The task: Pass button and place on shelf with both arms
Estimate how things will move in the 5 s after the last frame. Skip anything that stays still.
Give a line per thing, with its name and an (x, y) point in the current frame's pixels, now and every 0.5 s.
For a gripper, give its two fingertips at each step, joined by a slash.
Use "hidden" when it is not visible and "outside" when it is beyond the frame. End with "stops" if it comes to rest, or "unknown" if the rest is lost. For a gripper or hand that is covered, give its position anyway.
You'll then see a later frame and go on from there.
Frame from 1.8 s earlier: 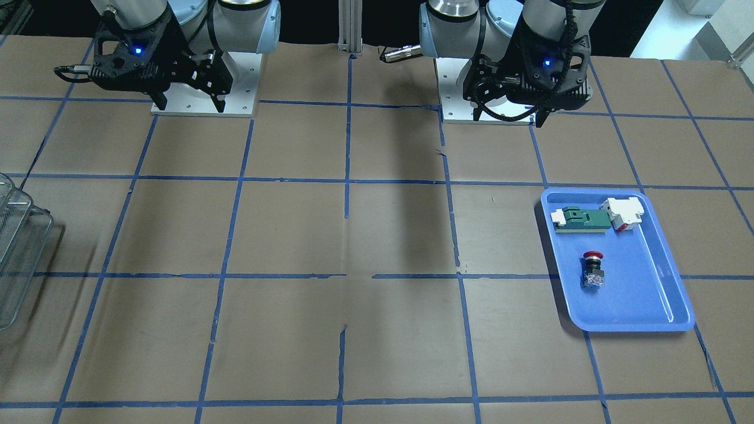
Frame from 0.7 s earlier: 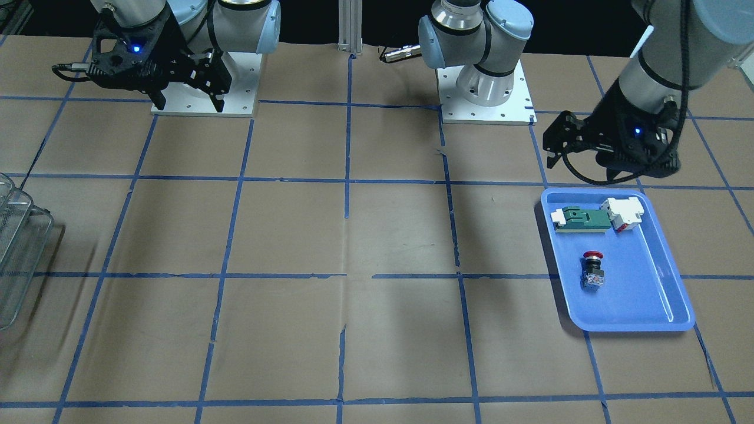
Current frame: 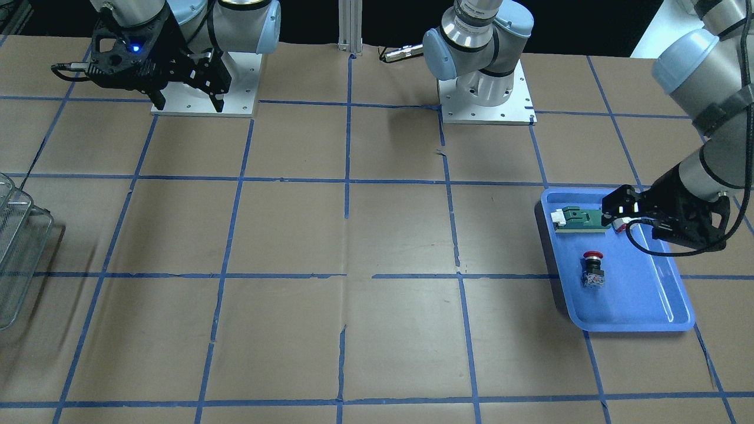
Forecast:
red-capped push button: (593, 269) (593, 269) (593, 269) (594, 269) (598, 269) (555, 259) (476, 242) (397, 224) (345, 200) (306, 177) (309, 165)
robot's left gripper: (650, 234)/(603, 223) (640, 255)/(598, 243) (616, 259)/(578, 248) (607, 259)/(575, 250) (602, 261)/(585, 254) (605, 268)/(588, 256) (547, 262)/(535, 244) (428, 243)/(423, 222) (349, 213)/(349, 193) (327, 193)/(326, 173) (340, 168)/(338, 148)
robot's right gripper: (218, 109)/(165, 107) (218, 109)/(165, 107) (219, 109)/(166, 106) (222, 110)/(169, 107) (220, 118)/(170, 109) (215, 128)/(166, 116) (201, 143)/(163, 118) (188, 147)/(163, 114) (176, 149)/(173, 108) (161, 150)/(173, 106) (170, 158)/(184, 112)

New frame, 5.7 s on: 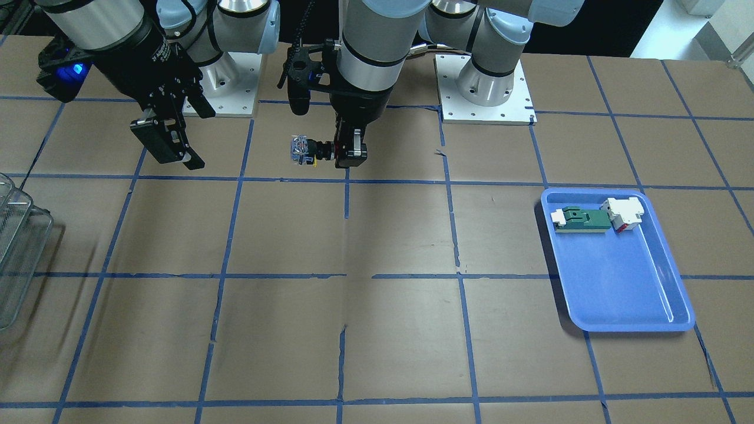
red-capped push button: (315, 150) (315, 151) (315, 153) (315, 156) (315, 160) (315, 167) stops
robot's left gripper: (341, 165)/(339, 145) (340, 166)/(339, 146) (340, 169)/(338, 148) (339, 172)/(337, 151) (341, 173)/(338, 153) (341, 178)/(338, 158) stops
robot's right gripper: (198, 165)/(209, 118) (210, 175)/(219, 129) (241, 176)/(249, 130) (265, 174)/(272, 128) (271, 173)/(276, 128) (277, 169)/(282, 126) (278, 172)/(282, 128) (276, 178)/(281, 134) (280, 179)/(285, 134) (285, 179)/(289, 135) (290, 182)/(294, 138)

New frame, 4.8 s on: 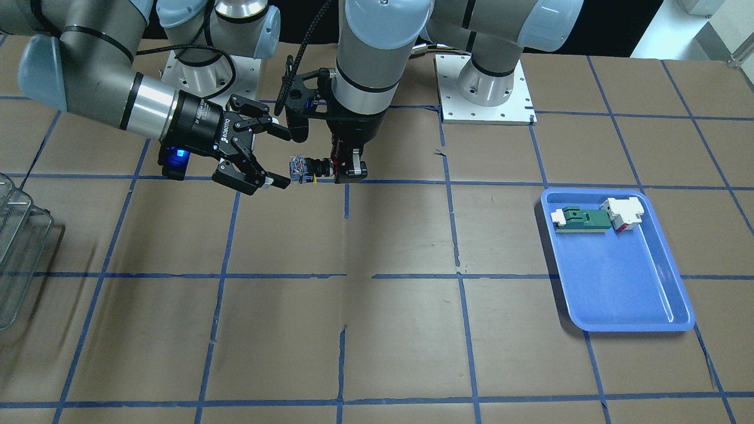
red-capped push button: (313, 170) (313, 169) (313, 169) (313, 168) (313, 167) (312, 168) (310, 168) (273, 180) (208, 194) (134, 194) hidden
robot's left gripper: (340, 181)/(336, 160) (339, 181)/(336, 161) (339, 181)/(336, 161) (339, 181)/(337, 161) (339, 182)/(337, 162) (338, 182)/(336, 162) (340, 191)/(336, 146) (343, 185)/(338, 139) (389, 167)/(373, 120) (500, 165)/(451, 126) (596, 159)/(533, 136)
robot's right gripper: (288, 182)/(292, 138) (293, 185)/(296, 141) (298, 185)/(300, 142) (299, 185)/(301, 143) (306, 177)/(307, 156) (305, 177)/(306, 157) (303, 176)/(304, 157) (265, 192)/(269, 172) (195, 204)/(195, 186) (114, 198)/(105, 182) (13, 187)/outside

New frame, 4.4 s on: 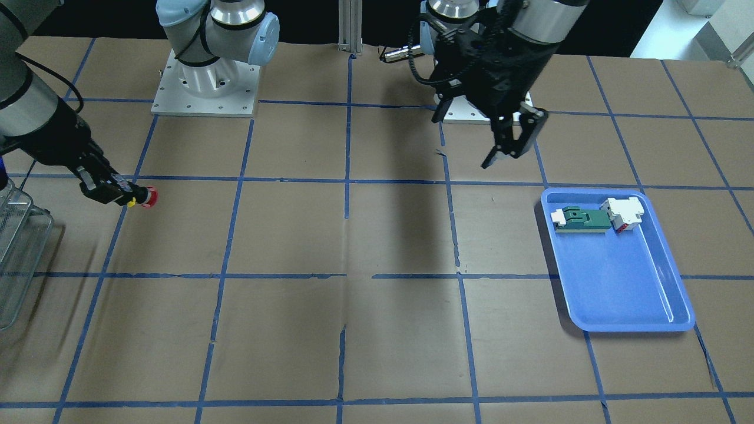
robot's left gripper: (482, 165)/(438, 124) (589, 163)/(527, 137) (619, 138)/(556, 133) (577, 129)/(519, 131) (571, 130)/(510, 129) (568, 129)/(507, 127) (564, 131)/(504, 128) stops
robot's right gripper: (126, 199)/(119, 182) (26, 189)/(10, 174) outside outside outside outside outside (25, 181)/outside (168, 169)/(110, 168) (202, 143)/(146, 144) (215, 120)/(160, 122)

